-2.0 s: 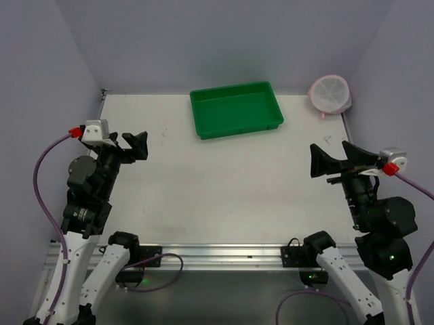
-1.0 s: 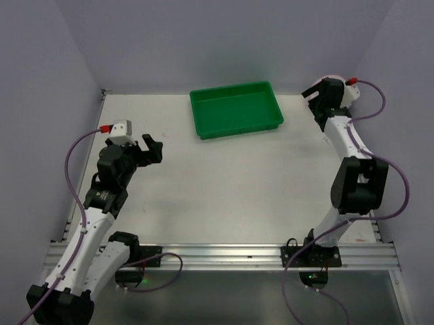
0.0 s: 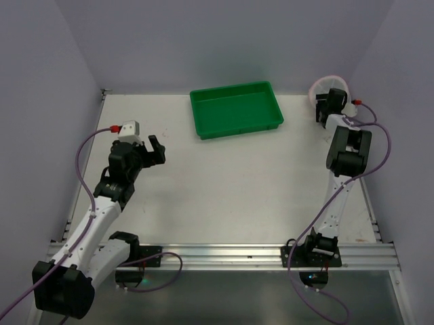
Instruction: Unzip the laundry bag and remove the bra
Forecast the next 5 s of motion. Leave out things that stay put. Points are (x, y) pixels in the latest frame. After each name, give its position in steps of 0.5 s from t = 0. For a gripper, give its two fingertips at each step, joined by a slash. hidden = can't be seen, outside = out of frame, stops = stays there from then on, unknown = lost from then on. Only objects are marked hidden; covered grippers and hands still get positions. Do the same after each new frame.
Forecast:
white mesh laundry bag with pink trim: (330, 95) (326, 103) (296, 117) (220, 159) (216, 173) (217, 173) (216, 172) (218, 169) stops
robot's left gripper: (140, 150)/(163, 147) (141, 151)/(164, 149) (145, 151)/(167, 149) (150, 152)/(171, 152) (165, 170)/(183, 168) (186, 177)/(199, 174) (193, 176)/(199, 174) (202, 149)/(210, 148) (185, 148)/(203, 145) (184, 183)/(198, 178) (199, 184)/(210, 179)
robot's right gripper: (318, 98)/(318, 112) (317, 110)/(317, 110) (288, 110)/(288, 110) (223, 169)/(223, 169) (218, 181)/(230, 181) (231, 152)/(248, 149) (226, 165)/(240, 163) (223, 182)/(236, 181) (226, 169)/(241, 169) (226, 161)/(239, 161) (226, 162)/(238, 163)

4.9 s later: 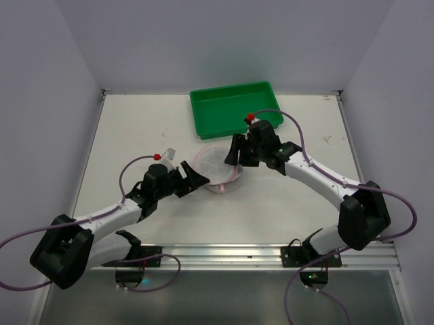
robot's left gripper: (198, 186)/(209, 180) (202, 182)/(210, 178) (213, 168)/(213, 168) (214, 168)/(214, 168) (213, 168)/(213, 168) (213, 168)/(213, 168) (213, 168)/(213, 168) (213, 168)/(213, 168) (213, 168)/(213, 168) (208, 169)/(208, 169) (207, 169)/(207, 169)
robot's right gripper: (226, 161)/(238, 162) (229, 166)/(241, 167) (232, 174)/(240, 172) (217, 181)/(221, 181) (220, 182)/(223, 182) (225, 182)/(229, 183) (222, 179)/(226, 180) (226, 181)/(228, 181) (226, 180)/(226, 180) (239, 174)/(239, 174) (225, 185)/(229, 184)

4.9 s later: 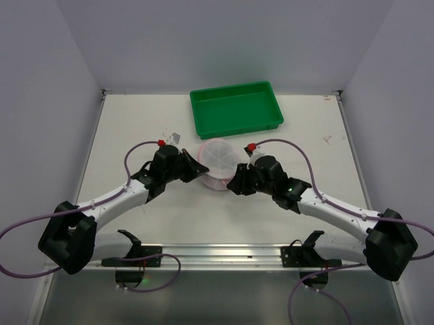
white mesh laundry bag with pink trim: (219, 164) (219, 164) (219, 163) (219, 162) (217, 161) (218, 162) (218, 162) (218, 161) (209, 160) (202, 162) (202, 167)
robot's left gripper: (207, 169)/(207, 169) (208, 169)/(208, 169) (208, 168)/(208, 168) (208, 168)/(208, 168) (208, 167)/(208, 167) (209, 168)/(209, 168) (209, 168)/(209, 168) (209, 166)/(209, 166) (204, 165)/(208, 163) (180, 157)/(194, 150) (189, 172)/(197, 168)
robot's right gripper: (228, 185)/(233, 184) (217, 179)/(219, 178) (222, 182)/(225, 180) (225, 181)/(229, 179) (219, 178)/(223, 176) (218, 170)/(222, 168) (229, 178)/(234, 176) (212, 174)/(223, 164) (217, 172)/(217, 172) (208, 164)/(209, 164) (206, 167)/(207, 167)

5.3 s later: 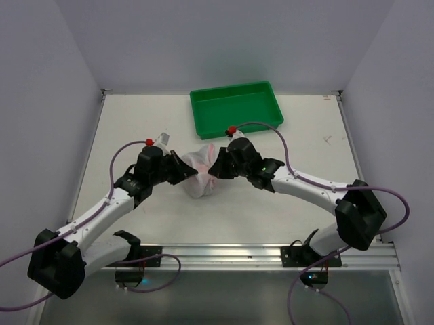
white mesh laundry bag with pink trim: (201, 171) (210, 168) (210, 167) (210, 167) (210, 167) (210, 168) (211, 168) (218, 165) (241, 156) (220, 159) (221, 159)
robot's left gripper: (196, 171)/(196, 171) (194, 163)/(194, 163) (195, 162)/(195, 162) (195, 162)/(195, 162) (195, 163)/(195, 163) (195, 165)/(195, 165) (195, 165)/(195, 165) (187, 167)/(199, 161) (190, 154)/(200, 148) (202, 178)/(210, 169) (207, 182)/(214, 171)
robot's right gripper: (211, 171)/(211, 171) (241, 165)/(253, 167) (228, 169)/(239, 168) (245, 166)/(245, 166) (236, 165)/(242, 165) (232, 168)/(235, 168) (233, 168)/(233, 168) (239, 157)/(239, 157) (230, 142)/(230, 142) (226, 172)/(226, 172) (226, 171)/(226, 171)

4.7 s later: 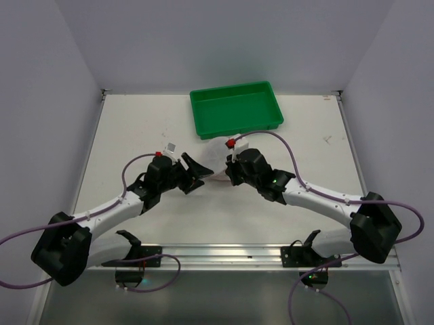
white mesh laundry bag with pink trim: (220, 159) (221, 159) (224, 159) (227, 161) (230, 162) (233, 170) (231, 169) (225, 163) (226, 159) (225, 161) (223, 162)
robot's left gripper: (204, 181)/(212, 171) (211, 180)/(217, 171) (215, 170)/(215, 170) (209, 169)/(209, 169) (207, 145)/(212, 143) (194, 161)/(207, 151) (220, 169)/(223, 167) (210, 161)/(210, 161) (203, 144)/(215, 139) (194, 159)/(208, 153) (210, 164)/(210, 164)
robot's right gripper: (226, 171)/(226, 171) (225, 171)/(225, 171) (225, 170)/(225, 170) (249, 165)/(249, 165) (236, 171)/(236, 171) (220, 171)/(220, 171) (219, 172)/(219, 172) (250, 173)/(250, 173) (231, 175)/(231, 175) (210, 168)/(210, 168) (214, 172)/(214, 172)

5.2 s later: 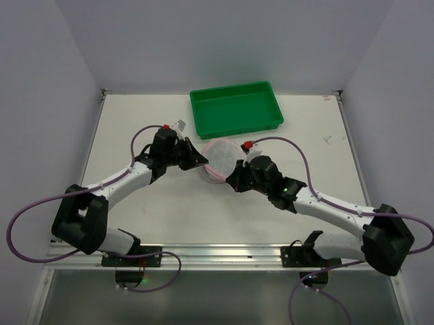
white mesh laundry bag with pink trim: (221, 160) (227, 161) (223, 161) (224, 160) (219, 167) (215, 174) (214, 176) (218, 172) (214, 171) (214, 171) (220, 172)
robot's left gripper: (207, 161)/(207, 161) (209, 142)/(218, 139) (196, 160)/(207, 155) (209, 159)/(209, 159) (205, 169)/(206, 169) (187, 172)/(200, 166) (185, 171)/(194, 167) (200, 167)/(202, 166) (196, 162)/(196, 162) (199, 158)/(199, 158) (199, 157)/(199, 157)
robot's right gripper: (227, 179)/(227, 179) (217, 180)/(217, 180) (207, 170)/(207, 170) (221, 175)/(221, 175) (244, 178)/(244, 178) (228, 165)/(239, 163) (230, 173)/(237, 173) (235, 171)/(235, 171) (250, 163)/(252, 163) (216, 147)/(236, 144) (219, 168)/(240, 167)

